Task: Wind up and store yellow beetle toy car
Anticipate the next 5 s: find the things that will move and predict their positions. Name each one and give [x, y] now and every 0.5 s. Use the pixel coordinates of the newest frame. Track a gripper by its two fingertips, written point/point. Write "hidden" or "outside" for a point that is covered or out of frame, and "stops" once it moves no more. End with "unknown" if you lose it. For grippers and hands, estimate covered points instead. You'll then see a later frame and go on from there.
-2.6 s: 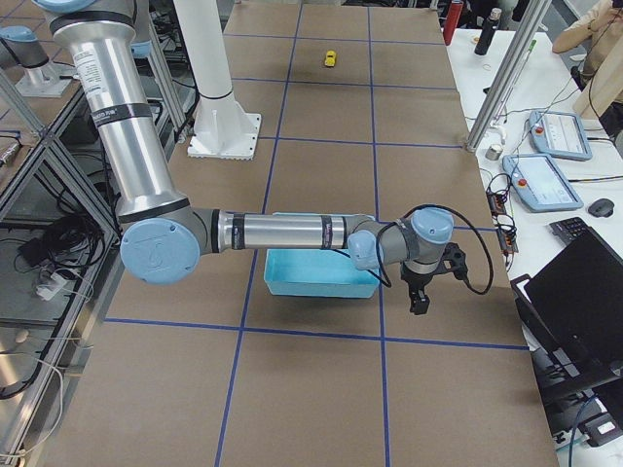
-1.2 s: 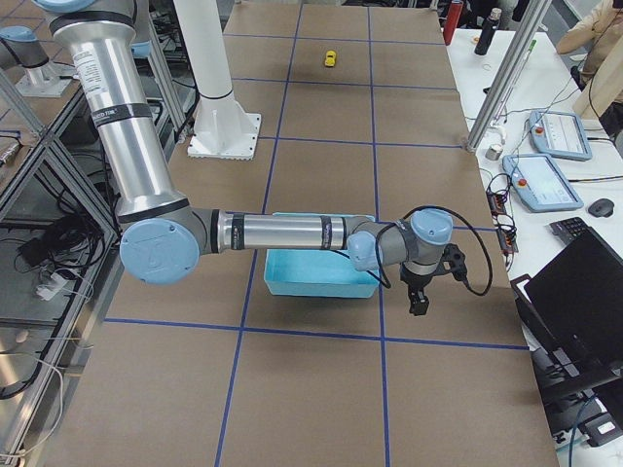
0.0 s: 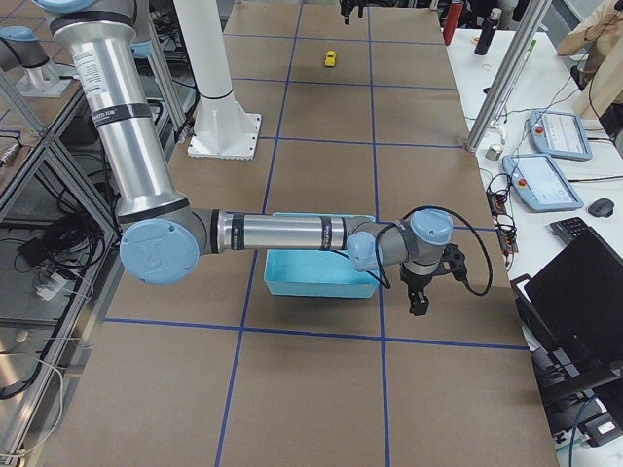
robot's left gripper: [360, 21]/[347, 28] [350, 41]/[334, 46] [346, 42]/[328, 46] [337, 46]/[319, 48] [333, 50]/[315, 51] [332, 53]/[315, 53] [330, 57]/[313, 56] [334, 59]/[317, 59] stops

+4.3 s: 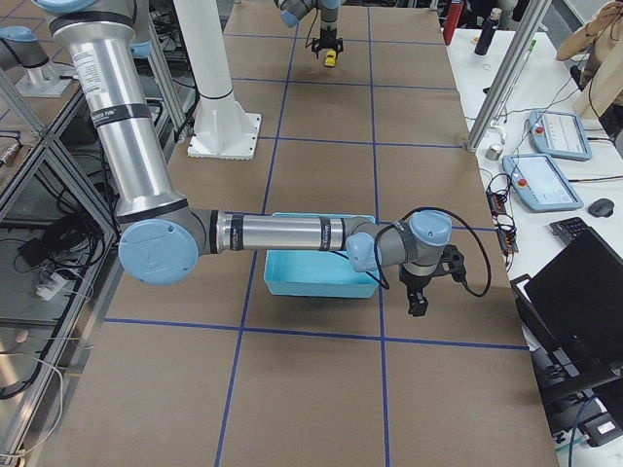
robot's left gripper: [336, 61]/[319, 60] [338, 60]/[321, 60] [339, 61]/[322, 61] [340, 63]/[323, 63] [339, 63]/[323, 64] [337, 64]/[324, 64] [333, 64]/[330, 64] [337, 60]/[334, 60] stops

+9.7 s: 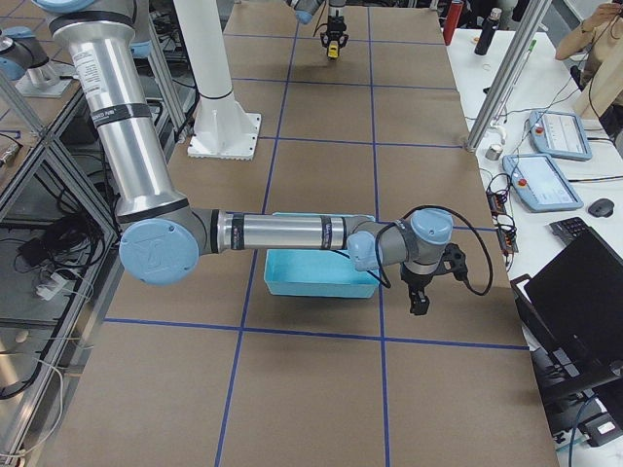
yellow beetle toy car: [333, 50] [333, 48] [333, 47] [332, 46] [332, 45] [331, 47] [331, 49] [329, 62] [324, 86] [320, 111] [319, 117]
robot's left gripper: [335, 58]/[332, 58] [335, 57]/[333, 57] [335, 56]/[332, 56] [334, 54]/[332, 54] [334, 52]/[331, 52] [333, 51]/[331, 51] [334, 51]/[331, 51] [340, 48]/[324, 47] [341, 46]/[325, 46] [343, 45]/[327, 46] [347, 45]/[332, 48]

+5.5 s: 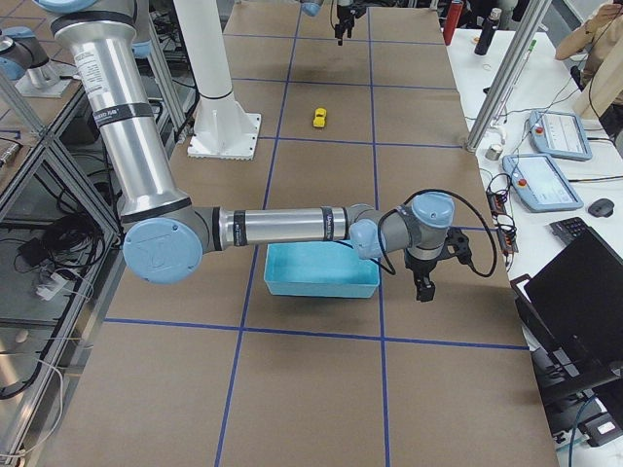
robot's left gripper: [350, 40]/[341, 47] [349, 32]/[346, 40] [348, 13]/[350, 22] [348, 2]/[349, 10] outside/[343, 6] stops
robot's right gripper: [410, 270]/[420, 299] [409, 249]/[423, 275] [407, 214]/[423, 235] [385, 167]/[400, 184] [362, 133]/[379, 148] [336, 116]/[355, 126] [308, 116]/[327, 124] [306, 110]/[325, 114] [314, 110]/[333, 113] [315, 114]/[333, 116] [315, 116]/[328, 118]

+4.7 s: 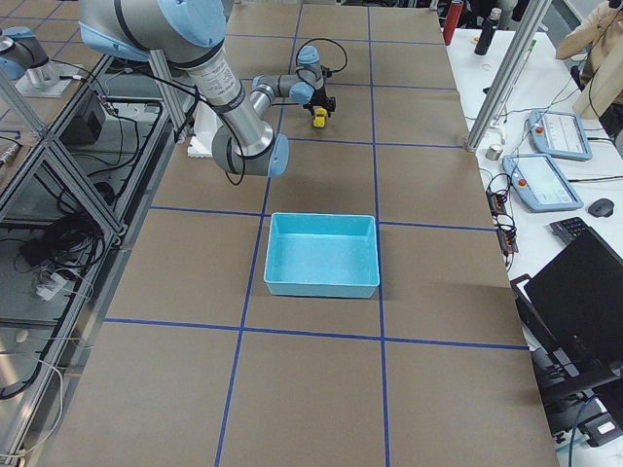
yellow beetle toy car: [319, 118] [316, 118] [312, 118] [310, 132] [311, 179] [312, 224] [316, 254] [323, 261] stops
robot's right gripper: [314, 115]/[331, 117] [316, 115]/[325, 117] [308, 110]/[318, 111] [307, 127]/[317, 130] [300, 168]/[312, 171] [309, 223]/[322, 227] [312, 249]/[325, 253] [321, 261]/[334, 263] [317, 254]/[330, 256] [305, 248]/[331, 254] [297, 270]/[324, 285]

